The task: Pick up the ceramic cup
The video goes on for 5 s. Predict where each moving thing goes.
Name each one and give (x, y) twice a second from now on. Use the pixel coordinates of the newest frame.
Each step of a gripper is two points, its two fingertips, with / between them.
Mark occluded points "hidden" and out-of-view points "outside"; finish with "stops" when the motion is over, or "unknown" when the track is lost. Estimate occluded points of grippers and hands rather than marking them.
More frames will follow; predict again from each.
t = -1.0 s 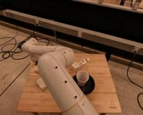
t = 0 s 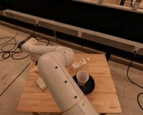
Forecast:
robot's right gripper: (33, 68)/(44, 61) (33, 68)/(44, 61) (33, 68)/(44, 61) (33, 68)/(45, 60) (33, 70)/(46, 62) (41, 77)/(56, 70) (50, 79)/(65, 74) (58, 77)/(74, 75) (64, 77)/(80, 77) (66, 80)/(82, 79) (68, 81)/(81, 81)

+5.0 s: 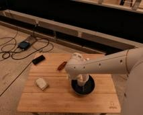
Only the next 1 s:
white cup: (82, 78) (80, 79) (79, 78)
robot's right gripper: (68, 81)/(81, 81) (73, 81)/(76, 81) (73, 78)/(74, 78)

